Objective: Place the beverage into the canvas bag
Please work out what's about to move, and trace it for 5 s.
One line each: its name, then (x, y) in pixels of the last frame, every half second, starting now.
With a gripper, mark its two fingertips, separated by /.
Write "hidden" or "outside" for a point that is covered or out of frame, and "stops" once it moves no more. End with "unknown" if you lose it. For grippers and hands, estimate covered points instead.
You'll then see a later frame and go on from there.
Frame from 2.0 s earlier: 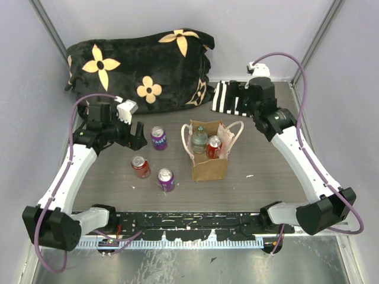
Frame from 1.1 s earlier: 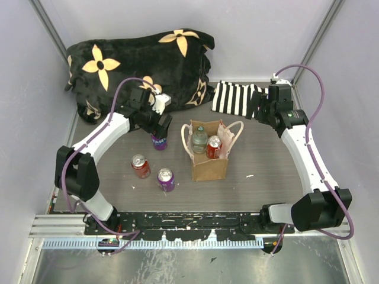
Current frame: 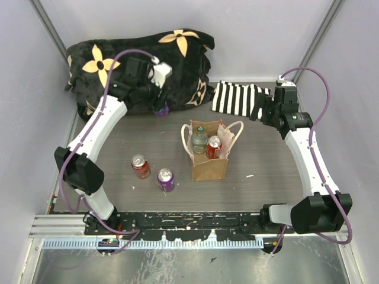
purple soda can: (160, 106) (188, 99) (202, 140) (200, 148) (199, 152) stops
robot's left gripper: (152, 97)/(164, 105) (189, 96)/(199, 108) (198, 127)/(205, 140) (195, 136)/(202, 149) (196, 141)/(204, 152) (196, 142)/(204, 153) (195, 139)/(205, 154) (196, 134)/(207, 150) (185, 112)/(199, 129) (133, 136)/(147, 152) (128, 147)/(141, 162)
robot's right gripper: (253, 115)/(274, 121) (252, 117)/(274, 122) (252, 121)/(273, 126) (251, 124)/(273, 129) stops

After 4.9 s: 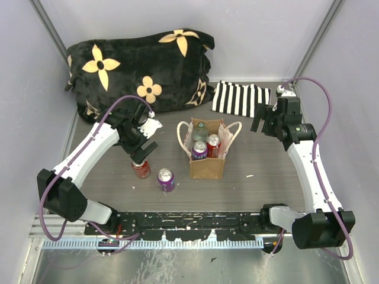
red soda can: (141, 167) (141, 167) (141, 167) (154, 97) (206, 110) (216, 129) (216, 147) (216, 154) (216, 157) (214, 155) (214, 154)
robot's left gripper: (127, 147)/(140, 162) (131, 153)/(144, 167) (134, 161)/(141, 167) (136, 99)/(149, 108) (191, 102)/(200, 115) (204, 121)/(212, 134) (205, 137)/(212, 150) (206, 145)/(212, 158) (208, 150)/(213, 162) (206, 150)/(214, 159) (207, 149)/(218, 155)
robot's right gripper: (253, 126)/(275, 130) (253, 126)/(275, 130) (253, 127)/(275, 131) (253, 127)/(275, 132) (253, 127)/(274, 132) (253, 126)/(274, 132) (252, 129)/(274, 134) (253, 130)/(274, 135) (252, 131)/(274, 136) (252, 133)/(273, 138) (251, 137)/(272, 142)

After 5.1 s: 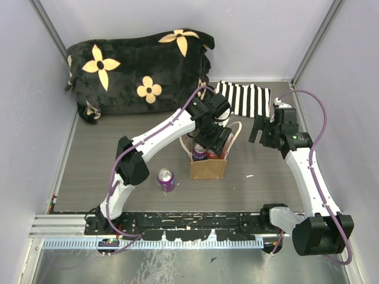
purple soda can: (166, 180) (166, 180) (166, 180) (166, 180) (166, 180) (166, 180) (166, 180) (166, 180) (165, 178) (168, 173) (182, 163)
robot's left gripper: (207, 149)/(219, 155) (208, 152)/(221, 158) (208, 151)/(225, 159) (209, 147)/(226, 159) (197, 131)/(213, 146) (118, 121)/(141, 126) (102, 154)/(124, 152) (102, 156)/(123, 152) (103, 156)/(124, 152) stops
robot's right gripper: (251, 137)/(272, 142) (250, 140)/(271, 145) (249, 140)/(270, 146) (248, 140)/(268, 145) (247, 117)/(268, 122) (197, 85)/(218, 82) (137, 145)/(154, 129) (158, 180)/(173, 165) (160, 184)/(171, 173) (147, 167)/(160, 155) (159, 106)/(176, 99)

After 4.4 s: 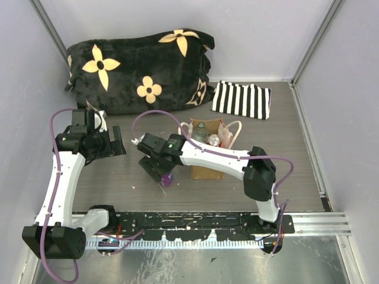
purple soda can: (165, 175) (178, 165) (192, 155) (204, 147) (203, 154) (203, 158) (203, 159) (202, 161) stops
robot's left gripper: (103, 156)/(124, 152) (105, 156)/(126, 152) (107, 156)/(127, 152) (109, 157)/(129, 152) (110, 156)/(130, 151) stops
robot's right gripper: (157, 179)/(169, 167) (142, 117)/(159, 108) (201, 114)/(219, 109) (198, 146)/(215, 141) (195, 157)/(211, 150) (194, 161)/(209, 154) (192, 163)/(207, 156) (192, 165)/(206, 158) (191, 166)/(207, 158) (190, 164)/(207, 155) (195, 156)/(201, 153)

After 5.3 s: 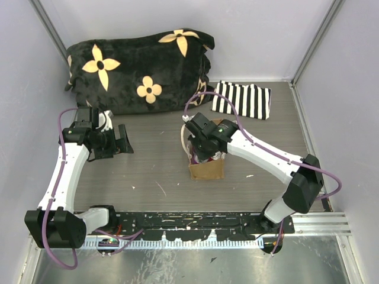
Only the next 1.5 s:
robot's left gripper: (113, 156)/(132, 151) (113, 156)/(132, 151) (112, 138)/(131, 136) (128, 140)/(144, 141)
robot's right gripper: (199, 159)/(201, 158) (200, 164)/(203, 163) (200, 129)/(223, 125) (233, 123)/(256, 126)

